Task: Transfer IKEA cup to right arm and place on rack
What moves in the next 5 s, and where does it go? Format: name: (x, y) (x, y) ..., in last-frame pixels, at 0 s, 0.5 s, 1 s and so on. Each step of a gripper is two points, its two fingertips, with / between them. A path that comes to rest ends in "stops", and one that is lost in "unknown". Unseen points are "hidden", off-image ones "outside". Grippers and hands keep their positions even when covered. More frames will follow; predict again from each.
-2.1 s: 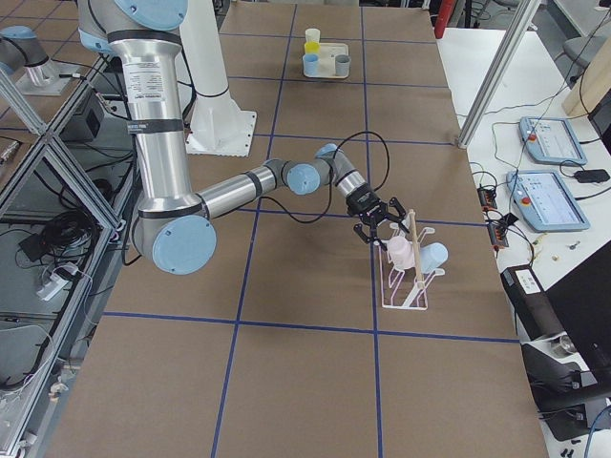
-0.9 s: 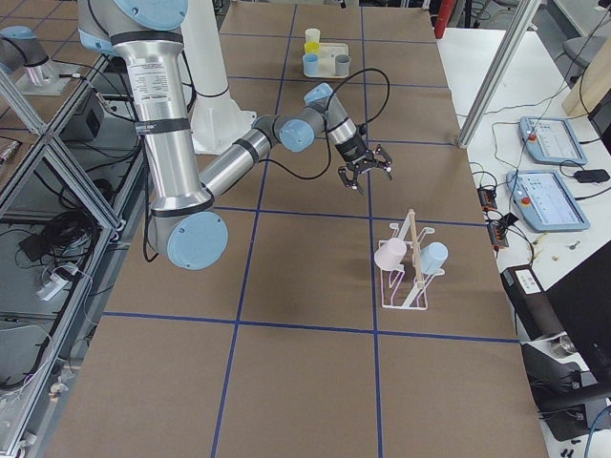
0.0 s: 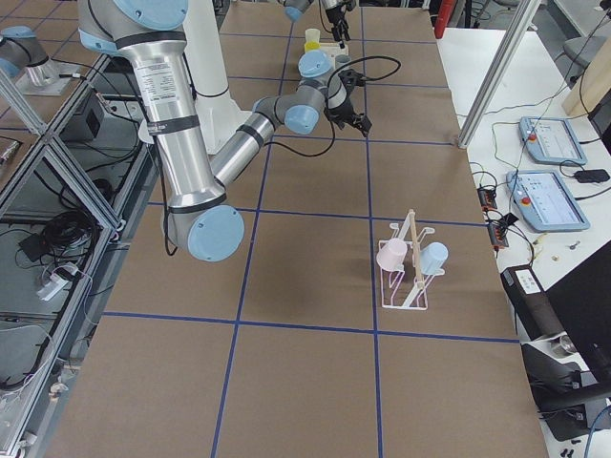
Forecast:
grey cup: (342, 65) hidden hidden hidden hidden (342, 55) (335, 54) (329, 54) (324, 60) (320, 66) (317, 72)
robot's left gripper: (348, 40)/(343, 47) (351, 44)/(346, 52) (349, 51)/(345, 56) (346, 56)/(346, 56) (347, 52)/(347, 52) (347, 39)/(347, 39) (344, 36)/(344, 36) (333, 48)/(333, 48) (323, 59)/(323, 59) (319, 67)/(319, 67) (320, 70)/(320, 70)
robot's right gripper: (343, 129)/(365, 135) (337, 119)/(358, 127) (336, 120)/(358, 128) (336, 120)/(358, 129) (336, 120)/(358, 128) (337, 118)/(358, 126) (328, 109)/(350, 116) (315, 96)/(336, 103) (309, 93)/(330, 100) (306, 88)/(328, 94) (304, 86)/(325, 92)

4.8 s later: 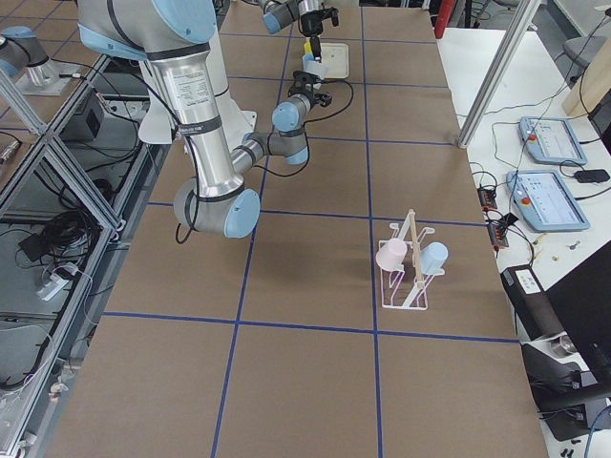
grey cup: (317, 71) (317, 74) (317, 74) (316, 75) (321, 78) (338, 88) (355, 98) (378, 130) (401, 162) (424, 193) (436, 218)
robot's left gripper: (319, 69)/(319, 69) (320, 72)/(320, 72) (320, 73)/(320, 73) (320, 73)/(320, 73) (321, 71)/(320, 69) (328, 59)/(324, 56) (335, 30)/(328, 32) (340, 5)/(331, 12) outside/(333, 1) stops
robot's right gripper: (305, 87)/(326, 93) (303, 85)/(324, 91) (303, 84)/(324, 90) (303, 82)/(322, 88) (305, 85)/(321, 89) (317, 93)/(333, 97) (343, 107)/(358, 110) (364, 124)/(382, 123) (390, 170)/(410, 160) (424, 214)/(446, 199) (452, 251)/(470, 233)

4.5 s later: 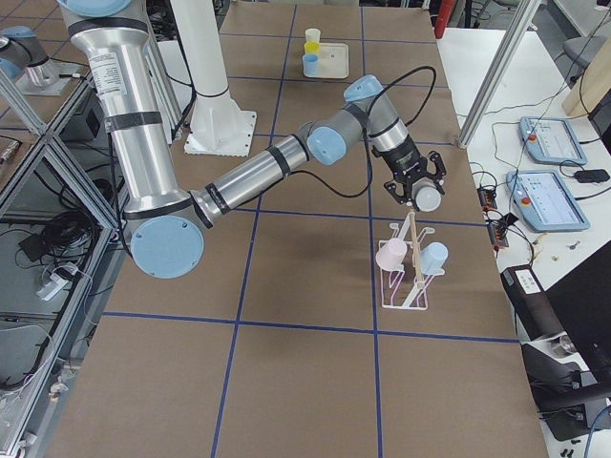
grey cup: (426, 196) (436, 220) (447, 244) (455, 265) (451, 269) (448, 272) stops
robot's right gripper: (427, 217)/(448, 201) (453, 253)/(471, 235) (455, 267)/(470, 249) (453, 275)/(466, 257) (450, 280)/(463, 263) (447, 279)/(460, 263) stops

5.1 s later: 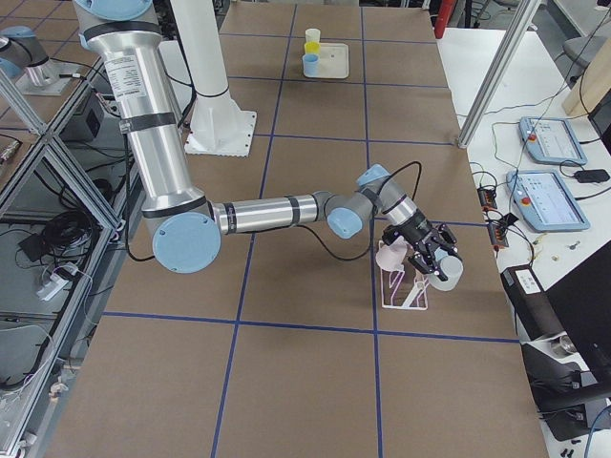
grey cup: (446, 273) (444, 273) (442, 273) (439, 275) (437, 276) stops
robot's left gripper: outside outside outside outside outside outside outside outside/(334, 4) (335, 12)/(329, 20) (325, 22)/(318, 29) (320, 25)/(314, 31)
robot's right gripper: (446, 279)/(458, 263) (445, 278)/(457, 262) (444, 278)/(457, 261) (439, 278)/(457, 257) (441, 259)/(459, 236) (419, 230)/(444, 210) (386, 193)/(414, 191) (361, 156)/(384, 167) (349, 146)/(370, 159) stops

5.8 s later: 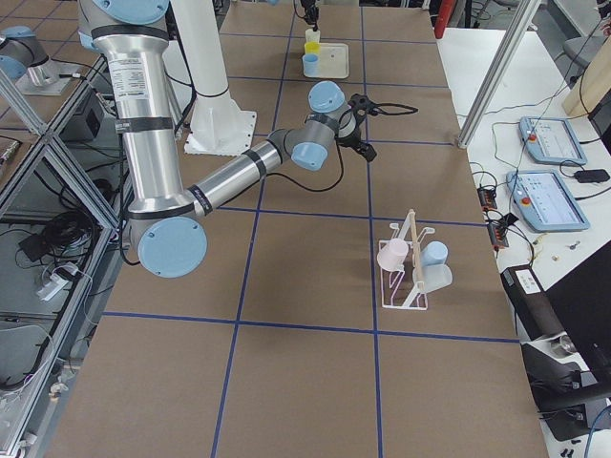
white cup: (312, 38) (318, 30) (323, 21) (325, 17) (322, 20) (315, 29) (309, 44) (309, 51) (309, 59) (308, 65) (308, 65)
robot's left gripper: (316, 30)/(316, 30) (317, 28)/(317, 28) (326, 13)/(326, 13) (332, 1)/(332, 1) (329, 4)/(329, 4) (319, 26)/(319, 26) (312, 40)/(312, 40) (312, 50)/(312, 50) (313, 59)/(313, 58) (310, 61)/(310, 61) (309, 62)/(309, 62)
robot's right gripper: (348, 146)/(369, 159) (348, 144)/(369, 157) (346, 132)/(368, 143) (333, 121)/(356, 131) (314, 101)/(335, 110) (299, 86)/(321, 94) (297, 80)/(319, 87) (293, 79)/(315, 84) stops

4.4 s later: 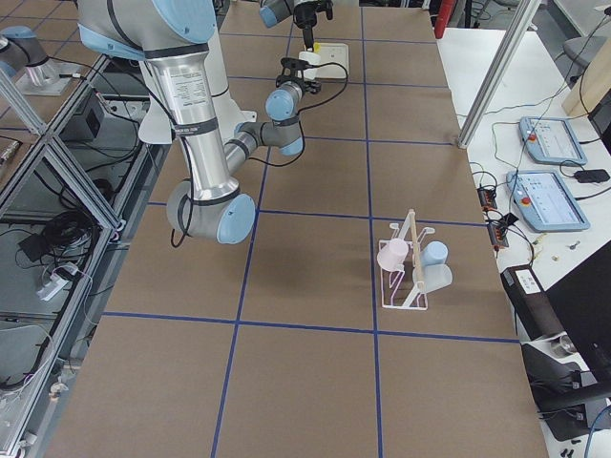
white cup: (308, 65) (308, 65) (308, 66) (309, 67) (311, 68) (312, 69) (335, 87) (371, 115) (399, 145) (424, 176) (439, 196)
robot's left gripper: (311, 61)/(311, 61) (310, 61)/(310, 61) (309, 62)/(309, 62) (308, 62)/(308, 62) (308, 63)/(308, 61) (311, 61)/(309, 54) (325, 48)/(321, 45) (337, 19)/(329, 24) outside/(334, 1) stops
robot's right gripper: (291, 76)/(314, 81) (292, 77)/(314, 81) (292, 76)/(315, 80) (299, 78)/(315, 81) (300, 79)/(316, 81) (303, 81)/(319, 83) (325, 99)/(341, 102) (359, 126)/(375, 127) (397, 159)/(416, 153) (432, 191)/(448, 175) (445, 212)/(460, 196)

